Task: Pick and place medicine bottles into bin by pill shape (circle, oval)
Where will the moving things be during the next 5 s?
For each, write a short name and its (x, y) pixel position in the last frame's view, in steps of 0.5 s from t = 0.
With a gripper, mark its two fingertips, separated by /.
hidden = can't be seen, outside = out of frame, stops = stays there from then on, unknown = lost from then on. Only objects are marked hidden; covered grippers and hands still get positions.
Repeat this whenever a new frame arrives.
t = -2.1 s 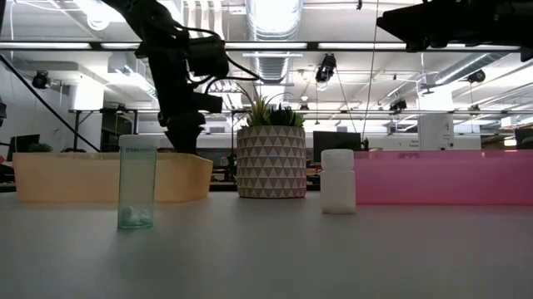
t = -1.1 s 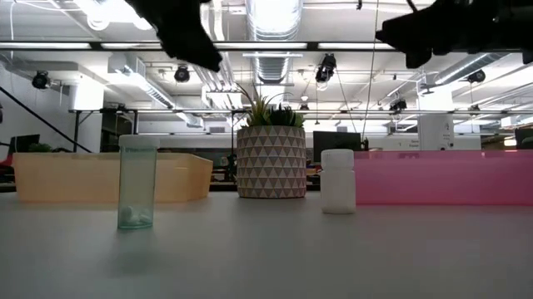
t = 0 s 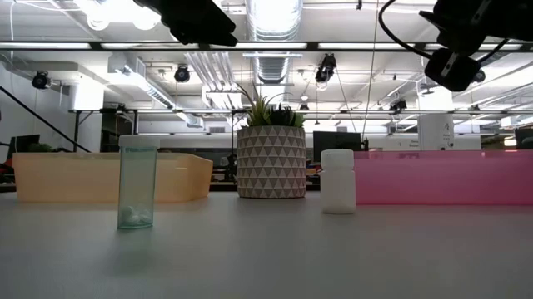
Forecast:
robot's left gripper: (235, 41)/(233, 29) (235, 42)/(233, 29) (235, 43)/(233, 32) (235, 43)/(233, 33) (234, 44)/(233, 35) (234, 44)/(233, 35) (234, 44)/(233, 35) (234, 49)/(233, 41) (236, 46)/(236, 38) (238, 42)/(239, 33) (240, 38)/(241, 28)
robot's right gripper: outside/(421, 8) (449, 54)/(443, 76) outside outside outside outside outside outside outside outside outside

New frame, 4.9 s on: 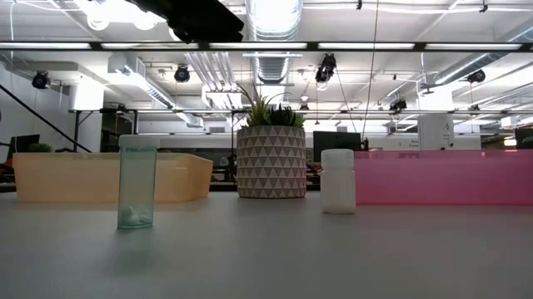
white pill bottle: hidden hidden hidden hidden (419, 57) (423, 92) (427, 127) hidden hidden hidden hidden
robot's right gripper: outside outside outside (397, 21)/(405, 31) (412, 47)/(423, 53) (407, 69)/(415, 74) (410, 122)/(415, 124) (435, 157)/(438, 156) (427, 168)/(429, 167) (420, 169)/(423, 167) (418, 167)/(421, 165)

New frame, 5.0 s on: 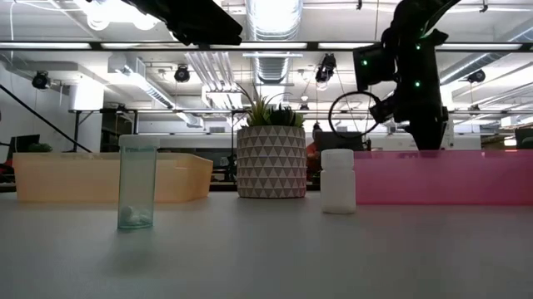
robot's left gripper: (239, 40)/(240, 31) (239, 41)/(240, 30) (238, 41)/(241, 26) (240, 18)/outside outside (247, 20)/outside (158, 70)/(137, 37) (152, 124)/(122, 114) (156, 142)/(128, 141) (159, 150)/(138, 150) (154, 149)/(143, 149)
robot's right gripper: (418, 167)/(421, 165) (400, 122)/(405, 123) (369, 47)/(371, 57) outside outside outside stops

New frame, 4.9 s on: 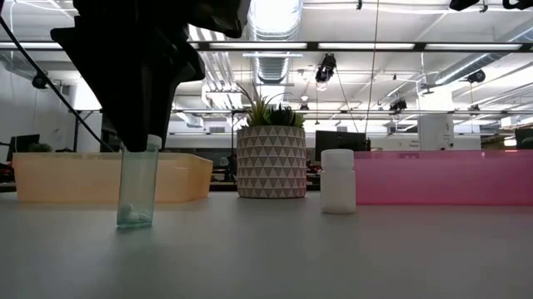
translucent green pill bottle: (138, 181) (160, 155) (265, 90) (336, 68) (374, 74) (402, 130) hidden hidden hidden hidden hidden
robot's left gripper: (154, 149)/(143, 149) (171, 125)/(161, 122) (269, 68)/(267, 63) (329, 49)/(331, 47) (360, 60)/(366, 59) (385, 113)/(394, 113) (383, 144)/(393, 144) (379, 147)/(396, 146) (384, 111)/(400, 108) (349, 26)/(359, 18) (236, 30)/(234, 17)

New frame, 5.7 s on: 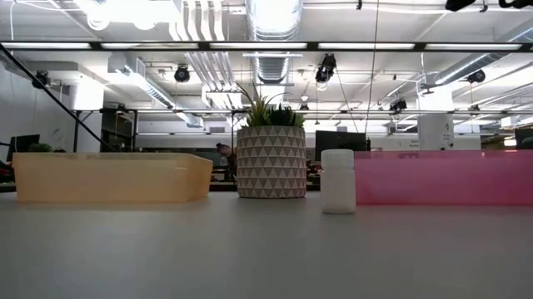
amber pill bottle: hidden hidden hidden hidden hidden hidden hidden hidden (147, 66) (145, 109) (148, 145)
robot's left gripper: outside outside outside outside outside outside outside (65, 72)/(22, 52) (142, 50)/(140, 44) (144, 96)/(147, 98) (144, 134)/(147, 137)

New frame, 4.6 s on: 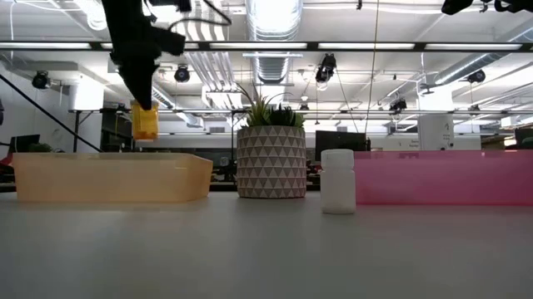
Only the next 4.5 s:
amber pill bottle: (145, 120) (148, 151) hidden hidden hidden hidden hidden hidden hidden hidden
robot's left gripper: (145, 107)/(148, 109) (148, 137)/(152, 140) (150, 152)/(153, 156) (151, 162)/(153, 168) (151, 161)/(153, 168) (154, 139)/(156, 144) (191, 90)/(194, 85) (221, 20)/(213, 4) (193, 18)/outside (199, 18)/(183, 1)
robot's right gripper: outside outside outside outside outside outside outside outside/(399, 0) outside/(378, 3) outside/(372, 24)

